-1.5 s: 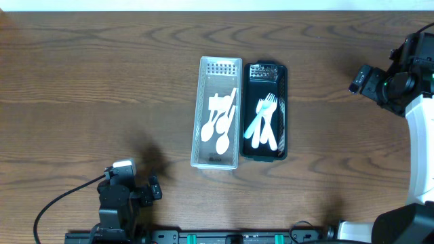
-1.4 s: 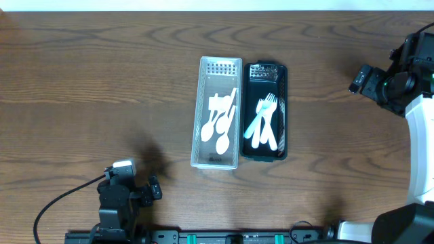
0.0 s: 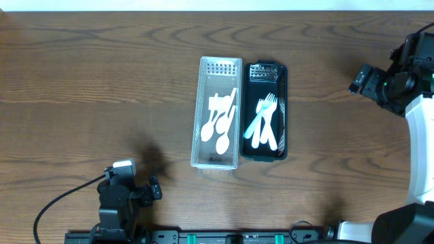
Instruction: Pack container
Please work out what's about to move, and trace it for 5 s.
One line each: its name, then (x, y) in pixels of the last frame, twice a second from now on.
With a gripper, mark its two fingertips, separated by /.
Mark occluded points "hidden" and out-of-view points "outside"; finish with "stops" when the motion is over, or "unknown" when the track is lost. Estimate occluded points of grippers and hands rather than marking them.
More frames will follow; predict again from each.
robot's right gripper: (354, 83)/(387, 100) (354, 83)/(387, 100) (354, 83)/(387, 100) (354, 83)/(387, 100) (354, 83)/(387, 100) (345, 79)/(381, 93) (351, 104)/(398, 113) (334, 145)/(372, 154) (327, 153)/(363, 162) (323, 156)/(359, 164) (323, 156)/(358, 164)

